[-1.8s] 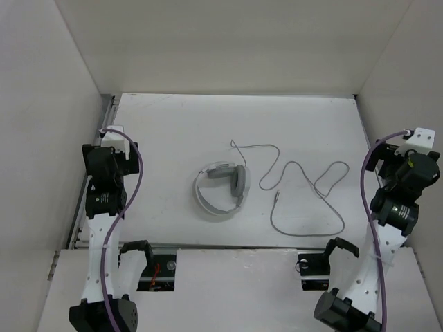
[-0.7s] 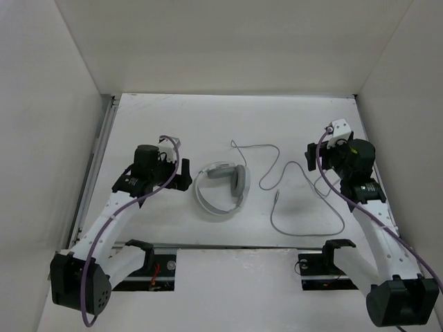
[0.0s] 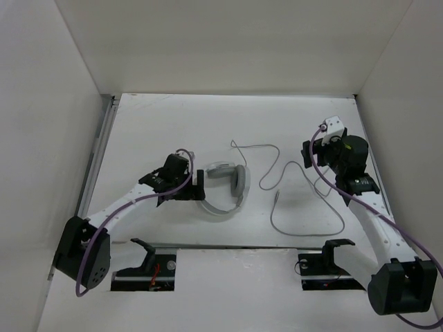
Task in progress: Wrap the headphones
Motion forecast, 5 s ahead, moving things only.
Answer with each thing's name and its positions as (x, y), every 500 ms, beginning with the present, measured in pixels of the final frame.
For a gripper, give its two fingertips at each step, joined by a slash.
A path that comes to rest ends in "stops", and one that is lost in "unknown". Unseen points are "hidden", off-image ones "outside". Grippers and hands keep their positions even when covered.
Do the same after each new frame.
white and grey headphones: (222, 187) (216, 188) (212, 185) (211, 184) (212, 178) (212, 162) (195, 118) (193, 101) (192, 82) (181, 66) (178, 78)
grey headphone cable: (299, 184) (298, 186) (298, 187) (298, 187) (298, 186) (298, 185) (296, 185) (297, 180) (293, 172) (288, 170) (288, 172)
robot's left gripper: (183, 195)/(204, 196) (191, 197)/(195, 197) (176, 178)/(193, 177) (176, 189)/(188, 188) (183, 187)/(187, 187) (181, 158)/(184, 158) (162, 108)/(166, 109) (157, 91)/(161, 92) (155, 69)/(158, 70) (142, 55)/(145, 55) (144, 81)/(147, 80)
robot's right gripper: (301, 150)/(324, 141) (306, 147)/(329, 140) (309, 148)/(332, 141) (310, 147)/(334, 141) (310, 147)/(334, 141) (289, 124)/(312, 111) (241, 133)/(256, 113) (218, 132)/(229, 116) (220, 113)/(231, 107) (226, 145)/(229, 143) (237, 118)/(237, 118)

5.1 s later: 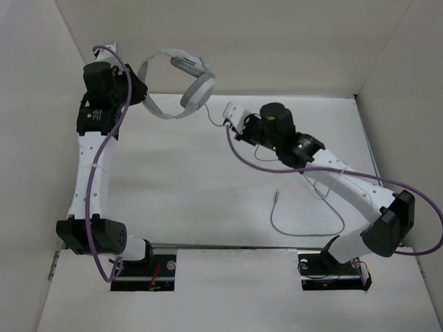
white and grey headphones: (178, 83) (195, 104) (212, 131) (224, 146) (229, 151) (233, 153) (239, 141) (249, 134) (252, 103) (233, 70) (213, 44)
grey headphone cable: (288, 173) (290, 179) (291, 176) (291, 174) (292, 176) (292, 176) (295, 176) (296, 174) (294, 170) (279, 161) (263, 153)
robot's left gripper: (142, 87)/(146, 86) (161, 100)/(165, 100) (187, 125)/(190, 126) (196, 127)/(199, 129) (202, 126)/(206, 128) (209, 125)/(212, 128) (214, 110)/(217, 112) (224, 102)/(227, 105) (220, 78)/(224, 80) (199, 54)/(203, 54) (173, 41)/(177, 40)
robot's right gripper: (238, 124)/(238, 124) (224, 125)/(224, 125) (218, 92)/(218, 92) (229, 85)/(229, 85) (242, 83)/(242, 83) (244, 86)/(244, 86) (244, 99)/(244, 99) (248, 97)/(248, 96) (242, 115)/(242, 113) (230, 138)/(231, 136) (222, 151)/(223, 148)

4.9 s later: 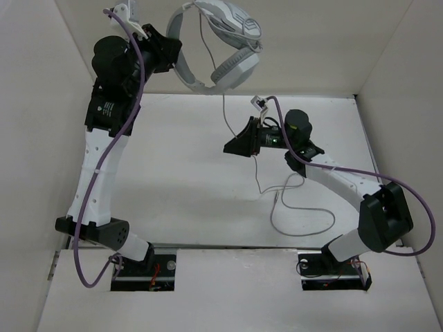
white and grey headphones: (216, 46) (197, 33) (191, 35) (188, 52) (203, 95) (227, 125) (229, 131) (230, 134) (231, 130) (239, 107) (246, 69)
grey headphone cable: (266, 154) (252, 152) (244, 154) (235, 156) (247, 162) (255, 167) (257, 166) (261, 163) (265, 156) (263, 142) (258, 122)
robot's left gripper: (176, 42)/(179, 41) (157, 38)/(160, 37) (146, 39)/(150, 37) (146, 58)/(150, 56) (166, 91)/(169, 91) (196, 105)/(200, 107) (202, 104)/(205, 106) (203, 107)/(207, 110) (204, 100)/(207, 103) (207, 71)/(211, 74) (206, 40)/(210, 41)
robot's right gripper: (223, 150)/(224, 147) (216, 161)/(217, 158) (209, 167)/(209, 166) (205, 161)/(205, 161) (227, 112)/(227, 112) (239, 86)/(239, 86) (257, 77)/(257, 77) (264, 70)/(264, 70) (268, 69)/(269, 69) (252, 83)/(253, 81) (232, 113)/(234, 111)

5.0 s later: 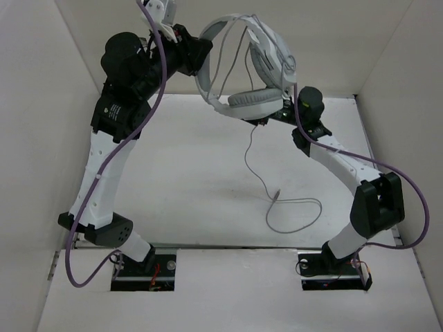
white and grey headphones: (246, 68) (208, 32) (180, 9) (182, 30) (197, 76) (216, 97) (234, 115) (239, 112) (244, 82) (240, 40) (214, 18)
grey headphone cable: (258, 121) (229, 119) (204, 115) (197, 116) (212, 130) (238, 128) (244, 129) (249, 122) (239, 91) (226, 63) (201, 65)
robot's left gripper: (206, 39)/(210, 41) (153, 10)/(158, 9) (118, 9)/(123, 7) (120, 13)/(125, 11) (157, 68)/(161, 68) (177, 80)/(181, 81) (209, 93)/(212, 95) (208, 81)/(212, 83) (206, 49)/(210, 51) (194, 19)/(197, 19) (159, 3)/(163, 2)
robot's right gripper: (232, 113)/(234, 111) (203, 153)/(202, 150) (188, 171)/(188, 170) (174, 179)/(174, 179) (205, 122)/(205, 122) (262, 58)/(262, 58) (267, 51)/(267, 51) (279, 56)/(280, 54) (244, 91)/(246, 89) (197, 135)/(197, 133) (173, 177)/(172, 175)

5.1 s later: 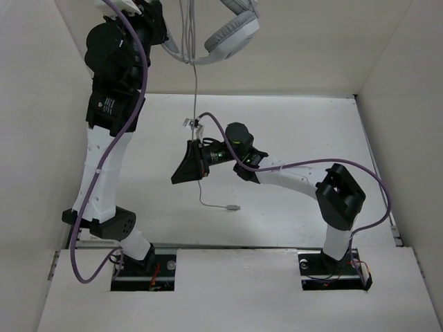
white and grey headphones: (208, 12) (205, 43) (190, 36) (184, 40) (186, 40) (191, 47) (196, 72) (213, 93) (224, 112) (231, 118) (235, 104)
grey headphone cable: (195, 66) (196, 76) (190, 77) (187, 72) (187, 69) (190, 72) (198, 83) (213, 100) (222, 110) (227, 112) (228, 94)
robot's left gripper: (152, 2)/(157, 1) (159, 28)/(163, 28) (141, 23)/(146, 23) (133, 29)/(138, 29) (137, 35)/(141, 34) (144, 30)/(149, 30) (156, 61)/(159, 62) (175, 78)/(179, 78) (192, 86)/(195, 88) (203, 89)/(207, 91) (203, 66)/(207, 68)
robot's right gripper: (171, 181)/(171, 180) (172, 169)/(172, 169) (203, 171)/(203, 171) (232, 137)/(232, 137) (236, 122)/(236, 122) (209, 144)/(209, 144) (231, 92)/(231, 92) (254, 66)/(254, 66) (261, 59)/(261, 59) (263, 61)/(263, 61) (258, 73)/(259, 72)

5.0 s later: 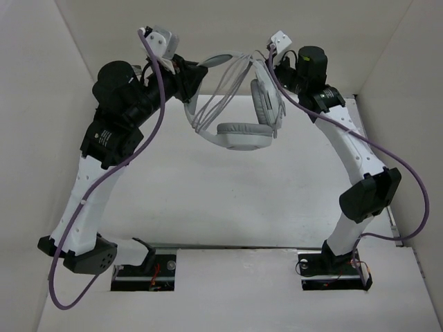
white and grey headphones: (235, 102) (227, 68) (202, 39) (196, 44) (206, 67) (215, 101) (219, 114) (223, 120) (225, 122) (225, 126) (224, 140)
grey headphone cable: (228, 91) (217, 66) (189, 47) (185, 54) (197, 74) (209, 99) (214, 111) (215, 121) (214, 123) (215, 123) (214, 137)
robot's left gripper: (202, 64)/(206, 66) (184, 42)/(188, 43) (151, 29)/(155, 28) (145, 32)/(149, 32) (163, 51)/(167, 51) (182, 80)/(186, 81) (191, 94)/(194, 95) (194, 99)/(197, 100) (195, 100)/(199, 101) (196, 103)/(200, 104) (195, 124)/(198, 124)
robot's right gripper: (256, 75)/(256, 74) (220, 114)/(221, 114) (196, 143)/(196, 143) (185, 147)/(185, 146) (192, 142)/(192, 141) (218, 116)/(218, 116) (217, 107)/(217, 107) (222, 114)/(222, 114) (227, 117)/(229, 110) (232, 126)/(234, 119) (246, 107)/(250, 100)

